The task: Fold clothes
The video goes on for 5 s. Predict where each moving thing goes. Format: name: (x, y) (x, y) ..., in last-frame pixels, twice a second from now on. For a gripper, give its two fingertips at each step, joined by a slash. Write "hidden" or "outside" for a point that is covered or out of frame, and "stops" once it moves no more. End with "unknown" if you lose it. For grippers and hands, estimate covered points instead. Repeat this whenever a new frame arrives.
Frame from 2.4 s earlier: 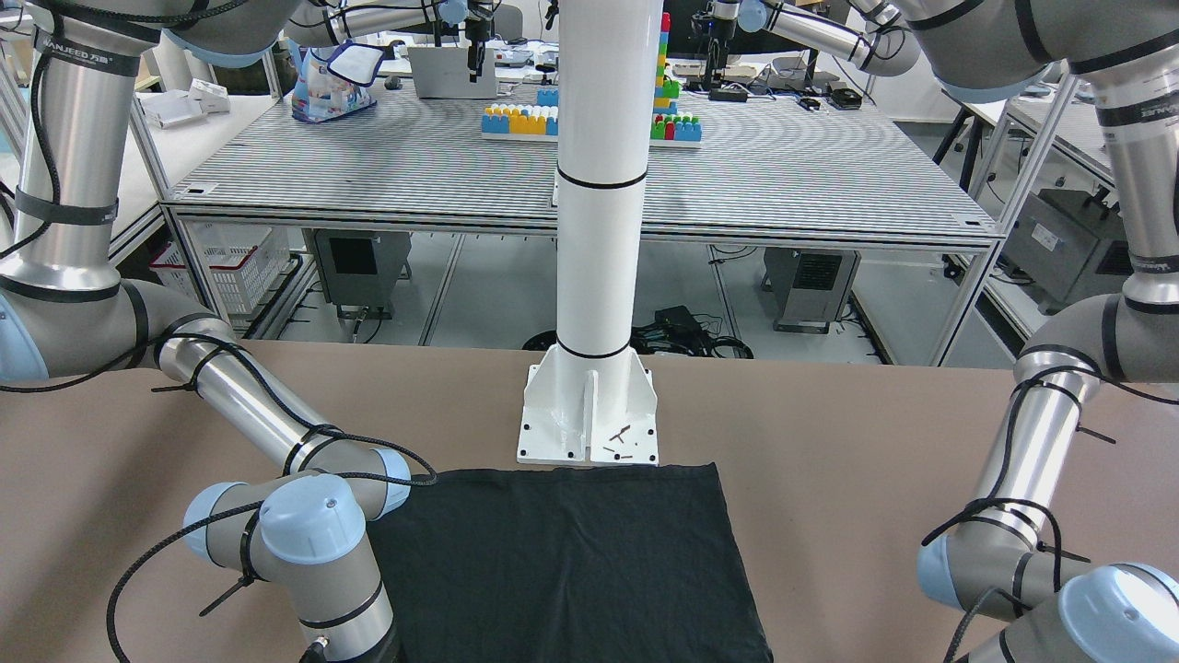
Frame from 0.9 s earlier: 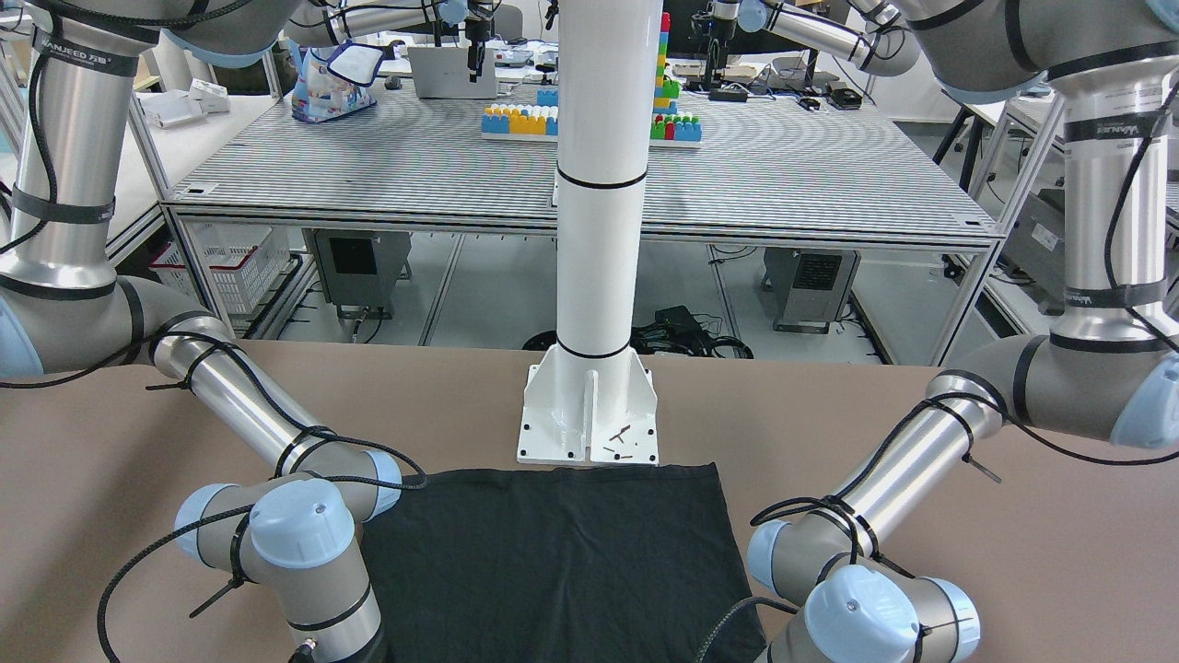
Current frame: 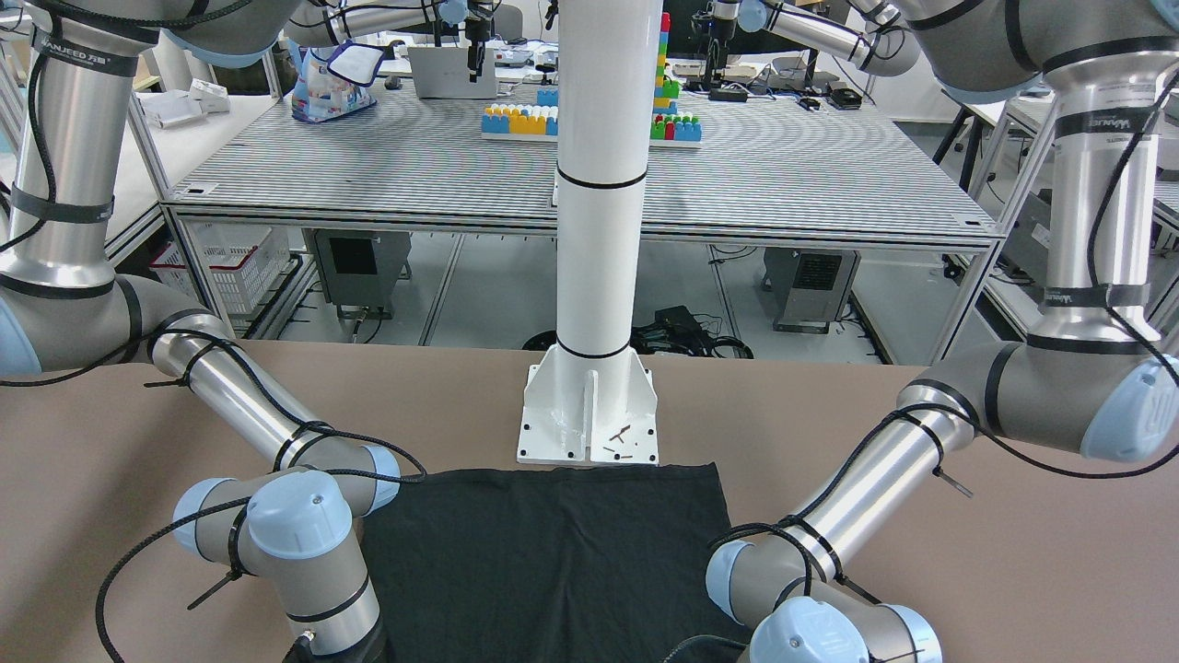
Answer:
left gripper: outside outside outside outside (379, 499)/(414, 515) (368, 489)/(394, 503) (366, 481)/(383, 491) (372, 475)/(381, 479) (382, 466)/(387, 468) (392, 457)/(397, 458) (398, 449)/(403, 449)
right gripper: outside outside outside outside (654, 578)/(711, 582) (655, 576)/(712, 582) (657, 576)/(715, 583) (660, 578)/(717, 585) (672, 568)/(727, 576) (686, 534)/(731, 542) (696, 479)/(722, 486)

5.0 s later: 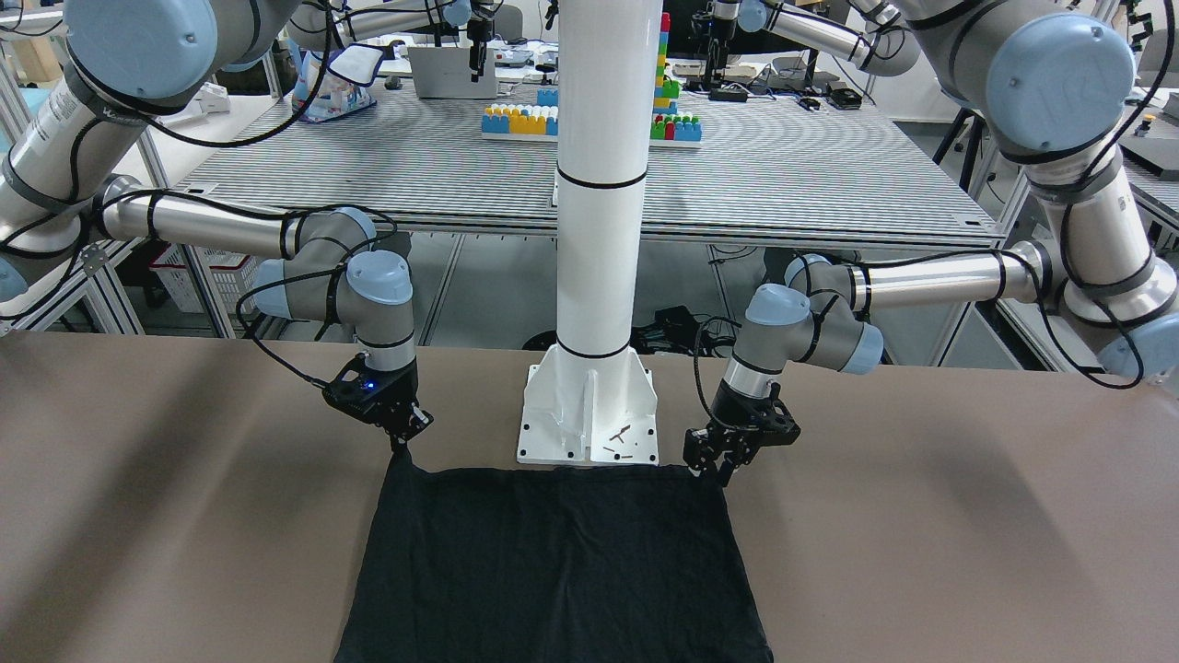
black cloth: (554, 569) (554, 569) (554, 569) (554, 569) (560, 566) (567, 562) (567, 562) (568, 586) (565, 621) (555, 644) hidden
left gripper: (398, 449)/(403, 449) (399, 451)/(405, 451) (400, 451)/(405, 451) (400, 451)/(405, 451) (409, 438)/(414, 438) (422, 420)/(427, 420) (415, 429)/(422, 429) (362, 506)/(371, 506) (311, 580)/(321, 580) outside outside
right gripper: (696, 479)/(722, 486) (696, 468)/(721, 471) (700, 465)/(719, 465) (707, 466)/(717, 466) (726, 467)/(734, 467) (751, 468)/(759, 468) (741, 480)/(748, 480) (782, 538)/(790, 538) (827, 593)/(836, 593) outside outside

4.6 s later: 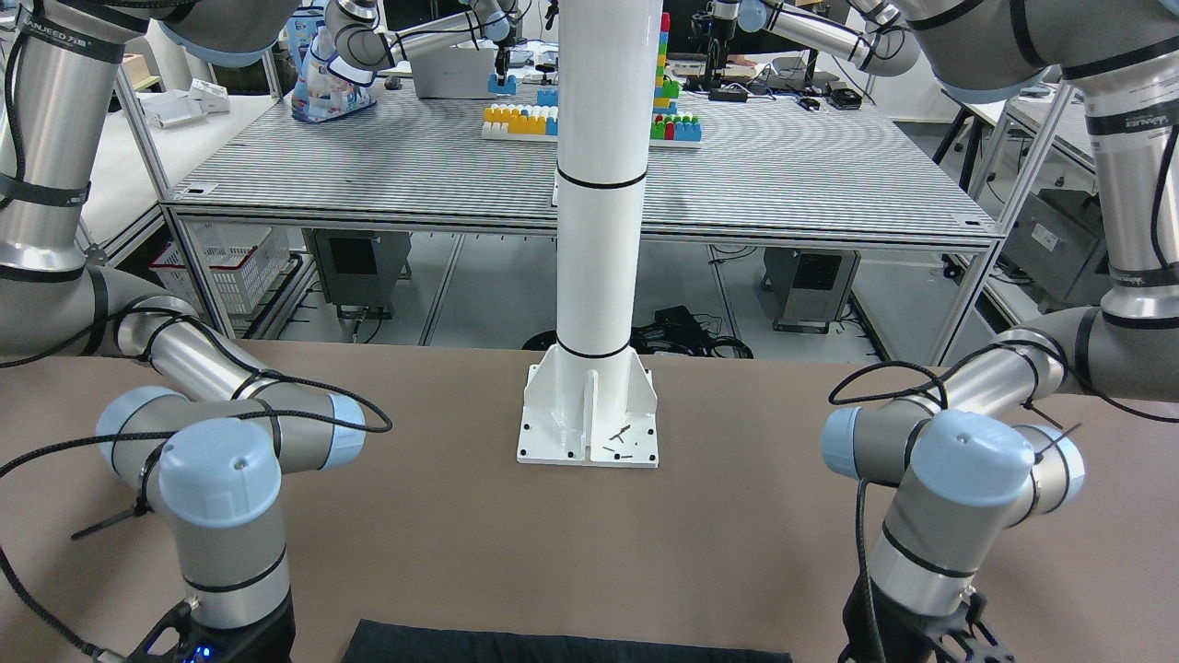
left gripper: outside outside outside outside outside outside outside outside outside (345, 661)/(357, 661) (396, 541)/(405, 538)

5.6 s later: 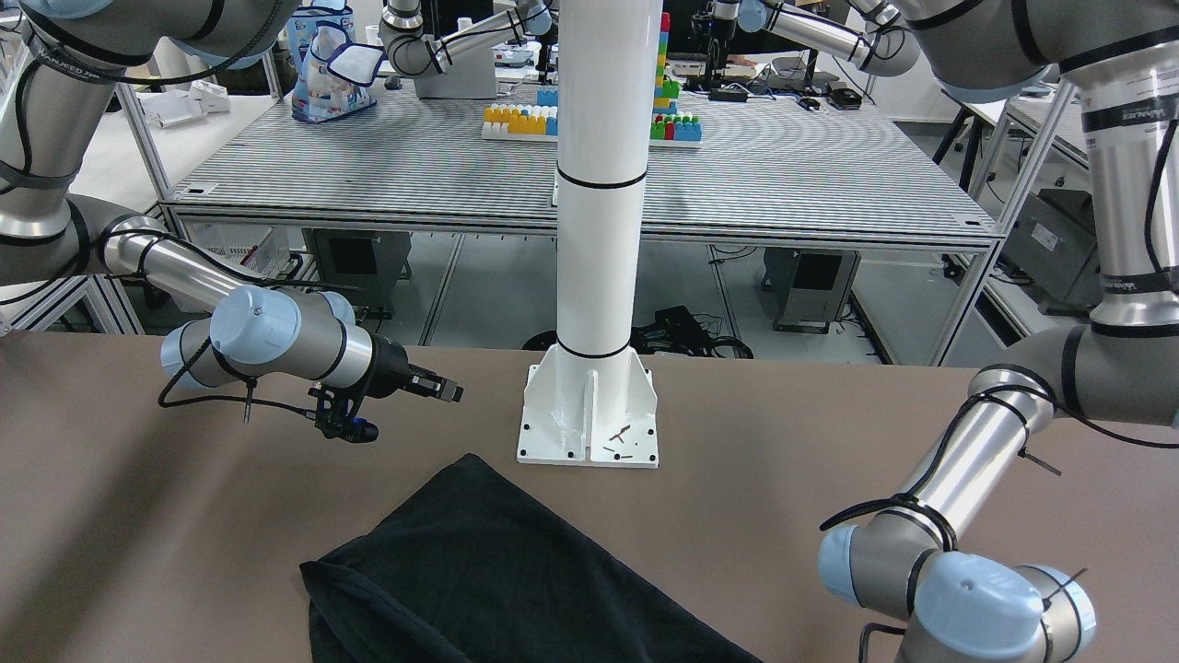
black cloth: (501, 589) (501, 589) (501, 589) (511, 590) (522, 592) (533, 593) (565, 606) (582, 617) (586, 623) stops
left gripper: (457, 398)/(462, 390) (448, 443)/(456, 436) (440, 487)/(449, 482) (429, 491)/(449, 491) (418, 488)/(450, 495) (407, 485)/(451, 499) (402, 501)/(445, 516) (400, 517)/(444, 530) (415, 531)/(457, 542) (452, 546)/(483, 552) (489, 561)/(510, 562)

